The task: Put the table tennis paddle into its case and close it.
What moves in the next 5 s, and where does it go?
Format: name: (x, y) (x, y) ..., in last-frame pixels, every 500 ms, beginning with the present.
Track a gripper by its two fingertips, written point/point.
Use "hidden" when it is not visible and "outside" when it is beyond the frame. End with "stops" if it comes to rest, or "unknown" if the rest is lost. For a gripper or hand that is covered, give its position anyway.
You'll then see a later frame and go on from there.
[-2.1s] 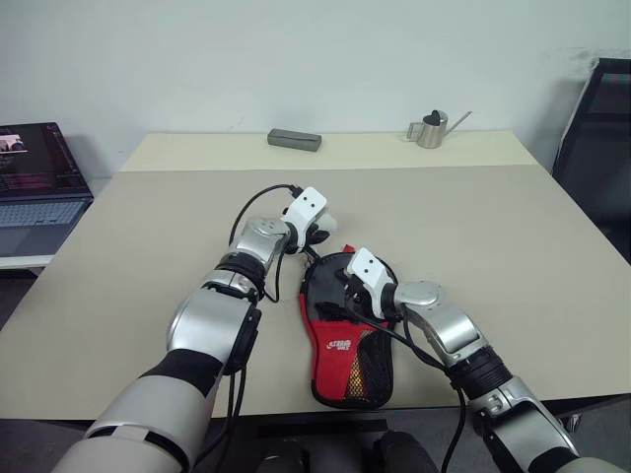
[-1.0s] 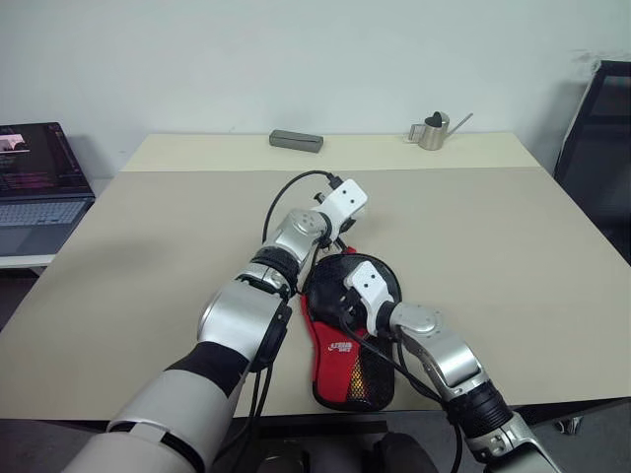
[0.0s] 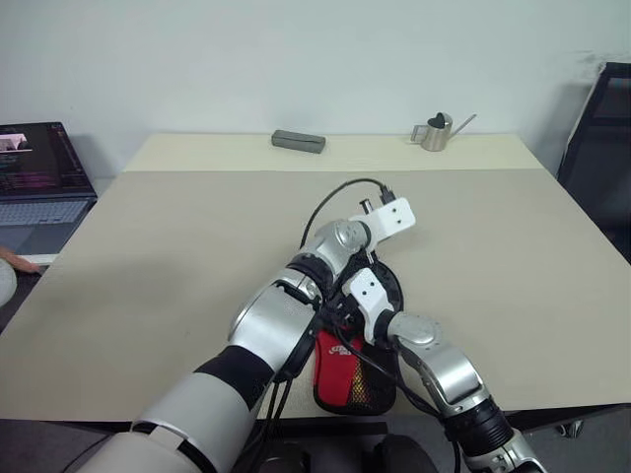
left gripper: (381, 232)/(387, 241) (356, 217)/(381, 251) (306, 195)/(327, 220) (283, 225)/(298, 258) (306, 267)/(316, 307) (339, 291)/(346, 337) (372, 307)/(381, 353) (380, 305)/(387, 350) (375, 307)/(384, 351) stops
right gripper: (333, 287)/(315, 315) (331, 286)/(313, 315) (326, 283)/(306, 314) (337, 282)/(315, 314) (376, 276)/(355, 307) (436, 260)/(419, 293) (422, 259)/(403, 290) (420, 251)/(401, 282) (403, 214)/(379, 229) (381, 228)/(359, 237) (376, 234)/(365, 241)

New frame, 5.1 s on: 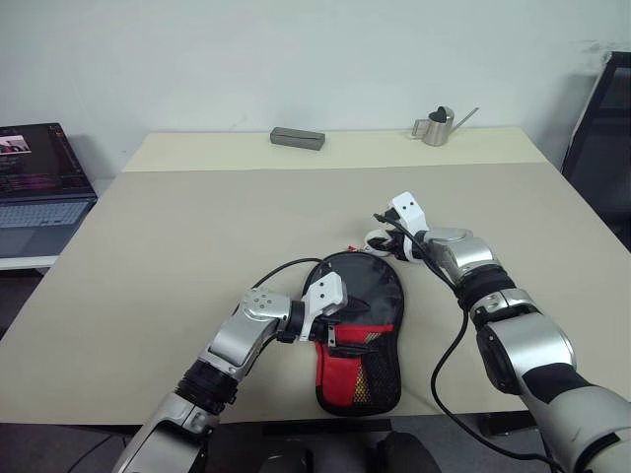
red and black paddle case: (355, 330) (358, 331) (362, 332) (368, 335) (374, 340) (379, 344) (382, 345) (382, 345) (381, 345) (376, 344) (371, 345)
white plush zipper charm: (380, 242) (405, 266) (437, 295) (466, 335) (471, 354) (475, 370) (473, 372) (470, 359) (476, 342) (449, 353) (445, 353)
left gripper: (372, 306)/(380, 350) (373, 309)/(379, 353) (374, 313)/(379, 356) (376, 317)/(379, 361) (380, 321)/(381, 366) (384, 324)/(384, 370) (387, 322)/(388, 367) (389, 321)/(388, 366) (393, 317)/(394, 363) (380, 302)/(389, 345) (329, 271)/(339, 308)
right gripper: (376, 236)/(367, 241) (401, 257)/(392, 266) (432, 285)/(423, 297) (460, 322)/(452, 339) (465, 340)/(456, 358) (468, 355)/(459, 375) (466, 358)/(457, 377) (464, 342)/(455, 363) (477, 304)/(465, 332) (459, 260)/(440, 285) (419, 259)/(401, 276)

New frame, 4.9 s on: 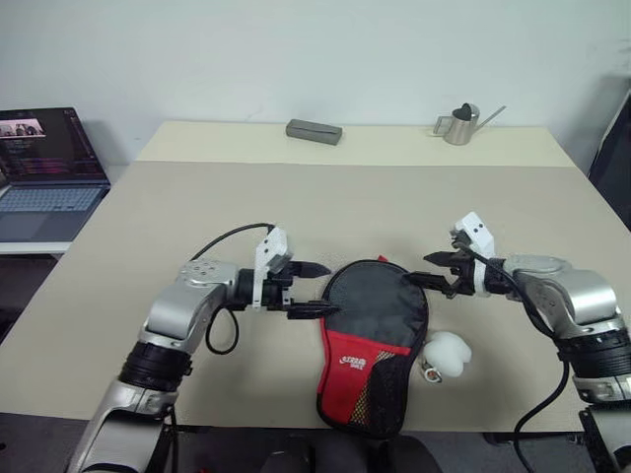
red and black paddle case: (372, 345) (366, 344) (358, 336) (353, 323) (355, 320) (358, 320) (362, 319) stops
white plush zipper charm: (447, 354) (440, 350) (434, 344) (430, 341) (429, 341) (433, 342) (437, 343) (439, 343) (436, 343) (437, 342) (444, 349)
left gripper: (332, 271)/(341, 308) (317, 272)/(328, 308) (313, 276)/(326, 313) (311, 280)/(324, 317) (320, 284)/(330, 322) (347, 283)/(357, 325) (373, 287)/(383, 327) (378, 286)/(386, 325) (378, 289)/(383, 328) stops
right gripper: (423, 257)/(403, 276) (405, 265)/(390, 277) (387, 258)/(378, 265) (372, 245)/(366, 250) (373, 238)/(364, 245) (399, 228)/(377, 241) (459, 297)/(446, 326) (456, 296)/(439, 325) (438, 312)/(421, 340) (438, 326)/(421, 353) (442, 336)/(433, 350)

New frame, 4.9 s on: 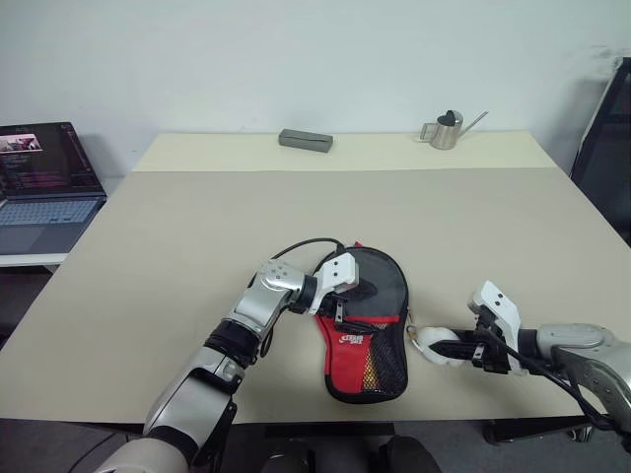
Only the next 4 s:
red and black paddle case: (362, 321) (365, 325) (369, 327) stops
white plush zipper charm: (440, 346) (461, 364) (463, 392) (469, 437) (462, 465) (442, 471) (400, 469) (396, 457) (399, 451)
left gripper: (378, 291)/(382, 330) (382, 293)/(385, 333) (385, 295)/(387, 335) (387, 299)/(389, 337) (391, 301)/(391, 340) (391, 302)/(392, 342) (391, 303)/(392, 341) (382, 301)/(384, 343) (362, 288)/(367, 333)
right gripper: (437, 332)/(428, 346) (460, 351)/(452, 369) (463, 377)/(453, 396) (470, 419)/(460, 444) (463, 452)/(455, 468) (445, 464)/(438, 471) (450, 436)/(454, 465) (437, 325)/(436, 348) (425, 240)/(417, 253)

